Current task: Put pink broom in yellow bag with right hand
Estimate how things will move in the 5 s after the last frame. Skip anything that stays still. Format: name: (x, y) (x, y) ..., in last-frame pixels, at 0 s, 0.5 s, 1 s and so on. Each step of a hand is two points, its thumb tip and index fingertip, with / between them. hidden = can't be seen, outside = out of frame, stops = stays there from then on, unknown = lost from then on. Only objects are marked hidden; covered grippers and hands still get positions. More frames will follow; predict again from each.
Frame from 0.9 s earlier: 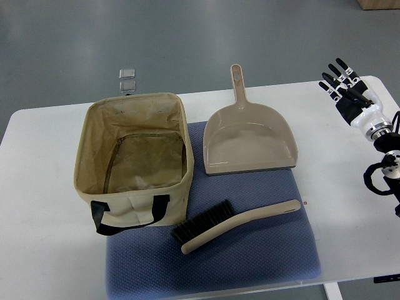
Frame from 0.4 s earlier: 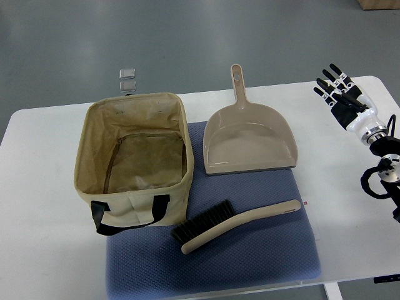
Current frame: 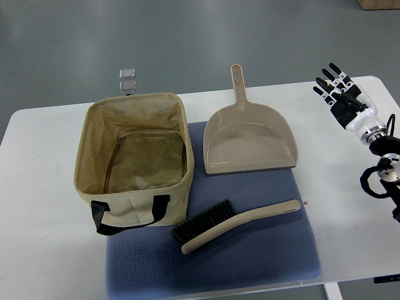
pink hand broom with black bristles: (234, 224) (234, 224) (234, 224) (234, 224) (234, 224) (234, 224) (234, 224) (234, 224) (233, 215) (240, 184) (275, 97)
right robot hand: (334, 95)/(331, 64) (334, 94)/(331, 64) (333, 95)/(327, 62) (333, 97)/(323, 60) (315, 115)/(300, 72) (271, 156)/(249, 105) (269, 183)/(247, 148) (268, 211)/(245, 191) (268, 205)/(249, 193) (276, 167)/(264, 157) (310, 93)/(302, 80)

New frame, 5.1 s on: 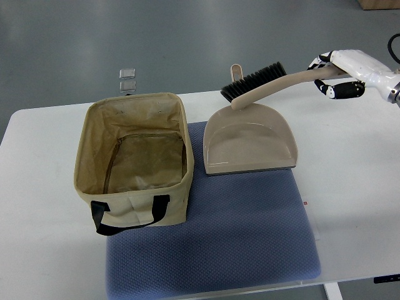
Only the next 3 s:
pink hand broom with black bristles: (280, 84) (220, 77) (175, 122) (160, 145) (159, 149) stops
right robot hand: (316, 82)/(308, 68) (259, 68)/(250, 55) (221, 97)/(197, 60) (225, 91)/(211, 37) (276, 68)/(292, 26) (297, 83)/(310, 58) (320, 97)/(316, 66)

